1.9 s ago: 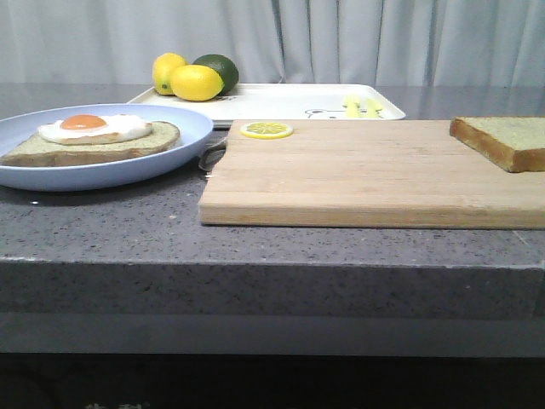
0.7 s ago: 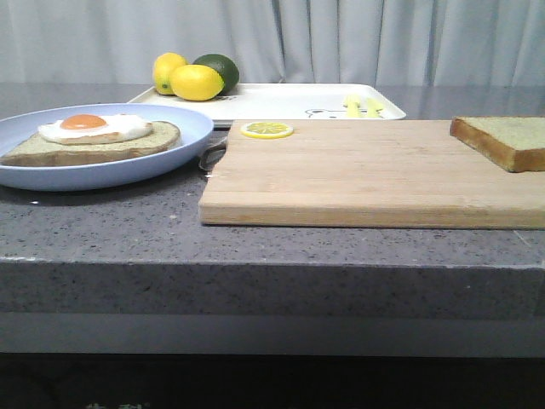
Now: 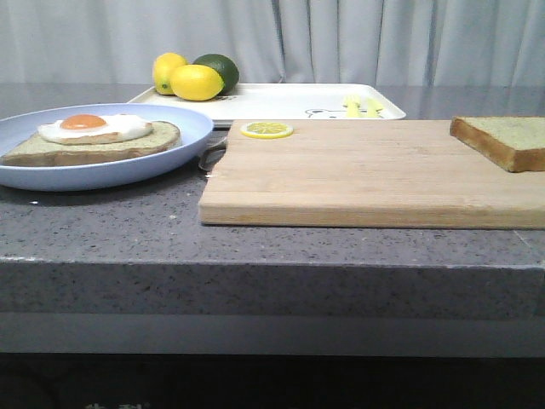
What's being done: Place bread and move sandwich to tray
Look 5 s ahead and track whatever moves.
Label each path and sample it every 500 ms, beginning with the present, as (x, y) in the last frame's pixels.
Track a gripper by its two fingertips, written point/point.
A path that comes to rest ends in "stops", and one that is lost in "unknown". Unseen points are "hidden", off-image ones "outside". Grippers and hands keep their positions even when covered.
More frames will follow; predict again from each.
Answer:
plain bread slice: (518, 143) (518, 143) (518, 143) (518, 143) (518, 143) (518, 143) (518, 143) (519, 143) (483, 91) (332, 25) (122, 37)
right gripper: outside outside outside outside outside outside outside outside outside (380, 1)/(393, 2) (176, 0)/(191, 2)

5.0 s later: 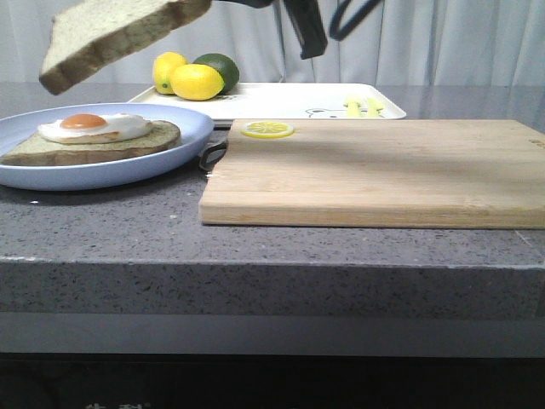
plain bread slice: (122, 37) (80, 62) (76, 96) (83, 108) (88, 111) stops
right gripper: (176, 0)/(192, 2) (123, 19)/(141, 35) (115, 57)/(141, 80) (198, 22)/(215, 44) outside outside outside outside outside outside outside

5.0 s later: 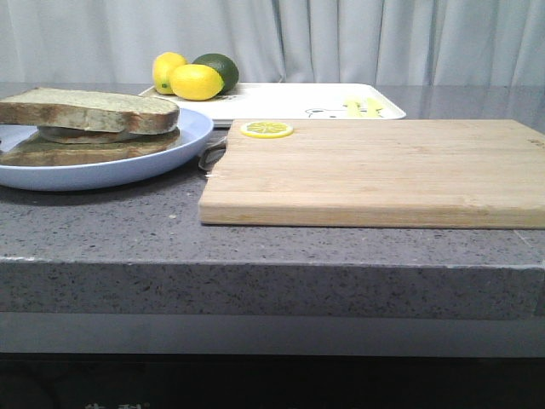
plain bread slice: (88, 112) (116, 61) (174, 36) (188, 58) (191, 69) stops
light blue plate: (90, 147) (116, 98) (175, 68) (189, 86) (190, 98) (190, 102) stops
bread slice with fried egg: (93, 142) (120, 100) (178, 68) (192, 84) (193, 92) stops
left gripper: outside (42, 76)/(29, 87) (101, 71)/(88, 79) (120, 93)/(109, 100) (128, 86)/(107, 103) (111, 42)/(78, 63) outside outside outside outside outside

